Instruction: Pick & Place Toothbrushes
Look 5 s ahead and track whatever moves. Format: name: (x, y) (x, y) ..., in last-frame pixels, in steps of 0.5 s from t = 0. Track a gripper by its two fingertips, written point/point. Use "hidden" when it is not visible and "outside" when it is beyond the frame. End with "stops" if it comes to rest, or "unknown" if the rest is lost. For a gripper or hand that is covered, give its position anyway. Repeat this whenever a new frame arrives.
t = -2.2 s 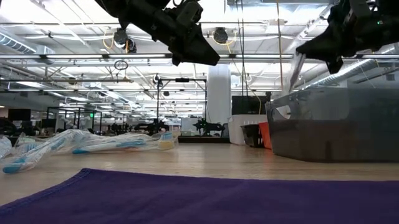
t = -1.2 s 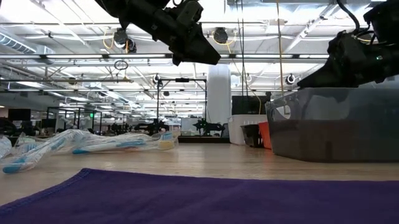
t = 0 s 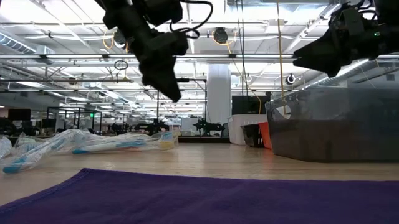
blue wrapped toothbrush: (127, 144) (127, 144) (128, 143) (144, 131) (191, 83) (215, 58) (221, 59) (224, 66) (231, 73) (243, 84) (252, 99)
robot's left gripper: (177, 101)/(179, 99) (165, 122)/(168, 122) (162, 145)/(164, 146) (174, 129)/(174, 129) (222, 62)/(222, 62) (237, 33)/(237, 33) (239, 28)/(239, 28) (237, 34)/(238, 32) (216, 48)/(220, 43) (215, 50)/(218, 45) (214, 51)/(218, 47)
robot's right gripper: (297, 50)/(296, 58) (293, 50)/(292, 58) (291, 48)/(291, 57) (292, 48)/(291, 56) (279, 34)/(277, 45) (257, 29)/(256, 39) (242, 26)/(242, 32) (242, 27)/(242, 28) (244, 40)/(244, 41) (260, 54)/(260, 55) (267, 72)/(268, 72)

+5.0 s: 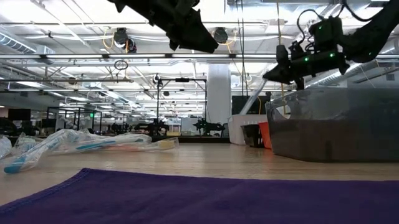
blue wrapped toothbrush: (252, 100) (250, 110) hidden hidden hidden hidden hidden hidden hidden hidden hidden
robot's left gripper: (214, 51)/(218, 47) (214, 51)/(217, 47) (214, 51)/(217, 47) (214, 51)/(217, 47) (186, 80)/(189, 79) (139, 119)/(143, 120) (119, 133)/(124, 135) (126, 135)/(132, 136) (133, 135)/(133, 135) (131, 128)/(132, 128) (126, 138)/(131, 139)
robot's right gripper: (267, 74)/(268, 74) (263, 86)/(264, 87) (263, 85)/(269, 91) (268, 69)/(276, 75) (258, 63)/(263, 71) (250, 58)/(253, 67) (249, 58)/(252, 67) (250, 59)/(252, 68) (250, 62)/(253, 70) stops

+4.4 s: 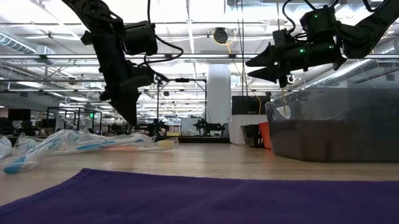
gray wrapped toothbrush: (117, 139) (117, 139) (117, 139) (117, 139) (117, 139) (141, 105) (175, 62) (200, 45) (221, 47) (235, 53) (238, 54)
robot's left gripper: (135, 126)/(135, 126) (126, 138)/(130, 139) (128, 131)/(134, 132) (119, 134)/(126, 135) (119, 139)/(121, 140) (146, 103)/(146, 103) (191, 47)/(191, 47) (205, 28)/(205, 28) (223, 36)/(223, 36) (240, 39)/(240, 39) (239, 41)/(239, 40)
robot's right gripper: (250, 62)/(253, 71) (250, 62)/(253, 71) (250, 62)/(253, 71) (250, 63)/(253, 71) (250, 63)/(253, 72) (250, 63)/(253, 72) (244, 33)/(244, 46) (245, 13)/(243, 28) (244, 16)/(242, 31) (242, 26)/(241, 31) (241, 29)/(241, 30)

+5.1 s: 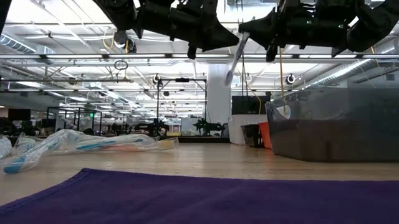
gray wrapped toothbrush: (238, 54) (268, 61) (289, 74) (291, 88) (302, 101) hidden hidden hidden hidden hidden hidden
robot's left gripper: (236, 42)/(238, 40) (221, 51)/(224, 47) (221, 51)/(225, 46) (221, 50)/(225, 46) (221, 50)/(225, 46) (221, 51)/(224, 47) (191, 83)/(193, 82) (136, 119)/(137, 120) (119, 134)/(120, 136) (111, 143)/(112, 145) (116, 144)/(116, 144)
robot's right gripper: (243, 27)/(242, 28) (267, 21)/(267, 22) (287, 50)/(287, 51) (289, 64)/(289, 65) (288, 68)/(289, 72) (289, 46)/(291, 53) (289, 28)/(288, 38) (278, 15)/(275, 26) (254, 3)/(253, 15) (246, 4)/(245, 16) (246, 8)/(245, 20)

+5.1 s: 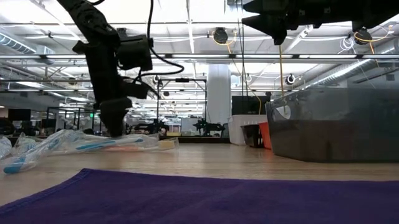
dark wrapped toothbrush: (121, 139) (164, 113) (203, 76) (209, 65) (216, 53) (221, 46) (227, 55) (251, 63) (279, 75) (284, 89) (287, 98)
robot's left gripper: (121, 141)/(121, 141) (171, 109)/(171, 109) (206, 72)/(206, 72) (219, 44)/(219, 44) (221, 37)/(221, 37) (227, 41)/(227, 41) (224, 48)/(224, 47) (208, 49)/(209, 48) (206, 52)/(207, 51) stops
robot's right gripper: (246, 9)/(245, 21) (239, 31)/(240, 40) (237, 38)/(239, 47) (236, 30)/(238, 40) (236, 18)/(237, 25) (235, 16)/(236, 22) (237, 21)/(237, 22) (258, 23)/(258, 24) (278, 39)/(278, 40) (284, 52)/(284, 52) (288, 60)/(288, 61)

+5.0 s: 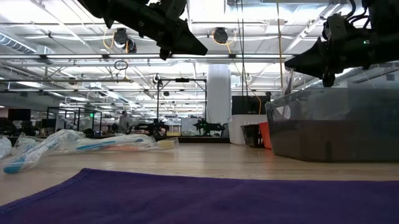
robot's left gripper: (206, 52)/(207, 51) (206, 52)/(207, 51) (206, 54)/(207, 53) (176, 86)/(177, 86) (144, 111)/(144, 111) (144, 112)/(138, 116) (136, 135)/(129, 140) (130, 146)/(126, 149) (134, 135)/(134, 135) (139, 127)/(138, 127) (146, 128)/(139, 132)
robot's right gripper: (288, 60)/(288, 61) (288, 51)/(289, 58) (292, 38)/(293, 45) (293, 28)/(291, 39) (281, 17)/(279, 28) (259, 7)/(258, 18) (253, 6)/(252, 19) (253, 7)/(252, 19) (253, 9)/(252, 21) stops

